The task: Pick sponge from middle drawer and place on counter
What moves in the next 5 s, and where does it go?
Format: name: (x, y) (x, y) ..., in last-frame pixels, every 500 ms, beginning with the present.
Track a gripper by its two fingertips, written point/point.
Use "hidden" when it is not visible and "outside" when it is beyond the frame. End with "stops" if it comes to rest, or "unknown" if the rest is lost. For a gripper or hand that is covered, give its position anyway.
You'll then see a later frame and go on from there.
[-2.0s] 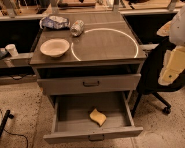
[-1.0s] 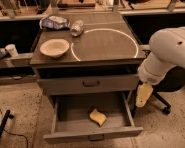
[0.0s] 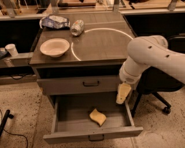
robot gripper with yellow fingers: (119, 103)/(121, 70) (113, 106)/(116, 74) (110, 111)/(115, 76) (110, 109)/(115, 76) (110, 103)/(115, 76) (109, 108)/(113, 83) (110, 112)/(114, 79) (108, 114)/(112, 82) (107, 116)/(111, 86) (105, 117)/(109, 90) (103, 116)/(106, 94)

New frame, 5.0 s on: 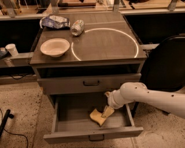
yellow sponge: (98, 117) (98, 117) (98, 117) (98, 117) (98, 117) (98, 116) (97, 116) (100, 112) (105, 107) (111, 98) (119, 84)
robot gripper with yellow fingers: (103, 116)/(106, 94) (101, 118)/(102, 104) (99, 124)/(99, 108) (98, 125)/(99, 106) (98, 123)/(100, 106) (98, 122)/(98, 108) (97, 121)/(98, 110) (100, 117)/(100, 105) (105, 113)/(104, 100) (113, 105)/(110, 91) (122, 91)/(117, 75)

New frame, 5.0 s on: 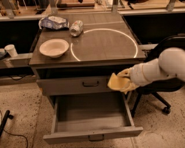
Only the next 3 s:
yellow sponge: (119, 84) (119, 67) (118, 54) (116, 47) (112, 38) (111, 38) (114, 46)
robot gripper with yellow fingers: (122, 91)/(117, 75) (121, 74)/(117, 59) (121, 60)/(116, 46) (117, 52)/(114, 40) (112, 42)/(113, 31) (110, 40)/(113, 26) (108, 45)/(117, 22)

